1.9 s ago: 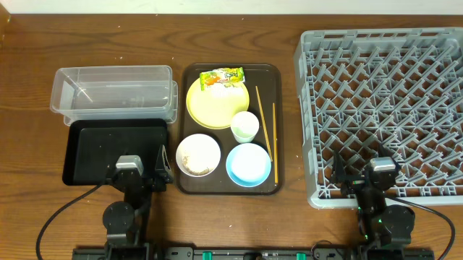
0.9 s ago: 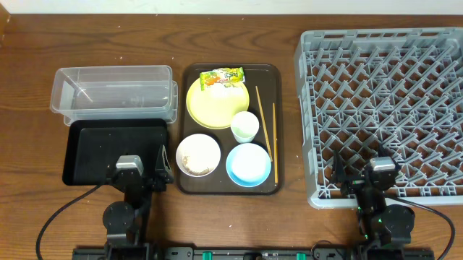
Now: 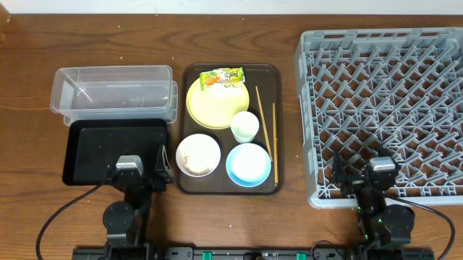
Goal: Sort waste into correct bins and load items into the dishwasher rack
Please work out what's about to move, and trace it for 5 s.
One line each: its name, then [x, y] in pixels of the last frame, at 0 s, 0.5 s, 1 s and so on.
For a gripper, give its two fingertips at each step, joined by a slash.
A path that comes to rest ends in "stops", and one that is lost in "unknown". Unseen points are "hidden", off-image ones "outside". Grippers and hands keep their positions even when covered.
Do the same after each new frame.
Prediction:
crumpled white tissue: [225, 87] [225, 87] [225, 87] [225, 87] [225, 87] [225, 87] [225, 87] [225, 87] [225, 87] [220, 81] [213, 73]
robot's left gripper: [130, 148]/[163, 147] [130, 148]/[163, 147] [134, 152]/[166, 150] [133, 145]/[165, 141] [142, 149]/[173, 145] [141, 144]/[172, 139] [146, 98]/[177, 93] [190, 85]/[218, 87] [204, 90]/[229, 92] [212, 90]/[224, 91] [218, 94]/[219, 94]
robot's right gripper: [335, 149]/[375, 145] [335, 149]/[375, 145] [336, 150]/[376, 146] [343, 147]/[385, 144] [341, 140]/[381, 140] [337, 134]/[377, 133] [337, 132]/[376, 131] [336, 134]/[376, 133] [336, 137]/[375, 136] stops

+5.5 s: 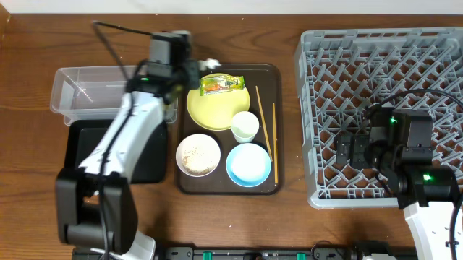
crumpled white tissue: [207, 65] [177, 73] [154, 82] [131, 92] [131, 92] [131, 92] hidden hidden hidden hidden hidden
yellow-green snack wrapper: [222, 85] [222, 85] [222, 85] [222, 85] [225, 87] [214, 89] [180, 90] [147, 92] [131, 93] stops
robot's left gripper: [184, 68]/[185, 68] [138, 81]/[155, 78] [182, 77]/[203, 84] [211, 77]/[228, 90] [217, 90]/[231, 101] [223, 95]/[225, 96] [215, 80]/[216, 81] [159, 76]/[160, 76] [128, 82]/[140, 81] [131, 84]/[155, 80] [155, 120]/[183, 115]

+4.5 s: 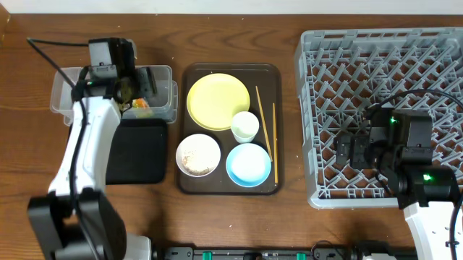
white bowl: [198, 155] [198, 155] [198, 155] [198, 155] [198, 155] [196, 156] [195, 152] [191, 148] [171, 143] [153, 136] [147, 129]
rice grains: [197, 159] [197, 159] [197, 159] [197, 159] [197, 159] [195, 160] [194, 156] [190, 153] [170, 148] [150, 143] [144, 148]
robot's left gripper: [131, 84]/[155, 80] [155, 120]/[183, 115] [173, 147]/[200, 143] [196, 144]/[220, 143] [199, 146]/[221, 143] [212, 150]/[219, 149] [216, 149]/[217, 149] [215, 143]/[216, 143] [189, 134]/[189, 133] [160, 124]/[161, 123] [144, 117]/[144, 117]

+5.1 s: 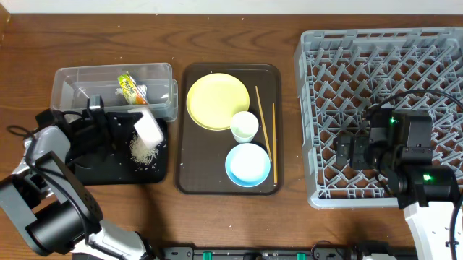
white bowl: [146, 128] [137, 129] [133, 129] [133, 124] [142, 123] [175, 138] [190, 148] [195, 149] stops
robot's left gripper: [140, 115]/[139, 114] [125, 114]/[125, 114] [124, 116]/[124, 116] [123, 113]/[123, 113] [137, 111]/[137, 111] [192, 134]/[192, 133] [209, 150]/[210, 150] [211, 149]/[216, 150] [210, 133]/[225, 137] [218, 117]/[233, 119] [231, 123]/[232, 123]

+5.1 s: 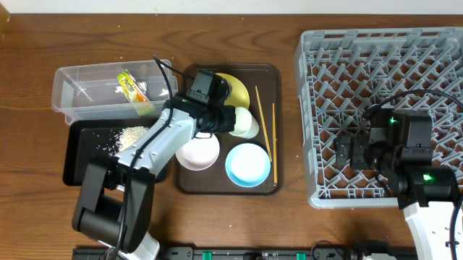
white cup: [243, 123] [237, 88] [255, 93] [275, 104] [283, 105] stops
robot's left gripper: [232, 122]/[233, 122] [224, 88]/[225, 87] [251, 100]/[251, 99] [266, 107]/[266, 106] [274, 110]/[274, 110] [274, 110]/[274, 110] [274, 110]/[274, 110] [275, 107]/[275, 106] stops
robot's right gripper: [334, 141]/[372, 141] [327, 115]/[363, 113] [290, 131]/[304, 114] [278, 130]/[285, 106] [272, 124]/[278, 98] [273, 122]/[278, 99] [284, 120]/[288, 96] [283, 123]/[286, 98] [282, 121]/[285, 96] [283, 117]/[285, 97] [282, 119]/[285, 101]

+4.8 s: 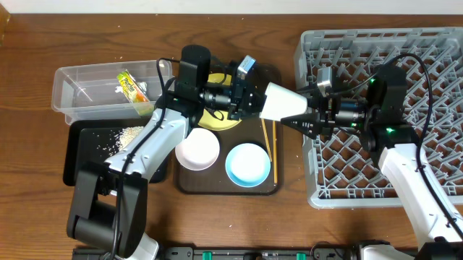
white cup: [284, 103] [284, 103] [302, 101] [350, 100] [426, 119] [456, 143] [456, 155] [452, 157] stops
robot's left gripper: [275, 107]/[276, 105] [254, 106]/[259, 104] [201, 112]/[210, 108] [173, 115]/[184, 112] [171, 115]/[183, 112] [171, 115]/[183, 112] [171, 115]/[183, 112] [170, 115]/[184, 112] [161, 127]/[178, 123] [150, 136]/[167, 128] [133, 142]/[151, 130]
robot's right gripper: [282, 118]/[285, 99] [282, 116]/[288, 102] [291, 114]/[303, 108] [347, 101]/[368, 103] [435, 119]/[457, 133] outside [457, 144]/outside [445, 137]/outside [416, 95]/[445, 114] [296, 106]/[321, 96] [250, 147]/[263, 138]

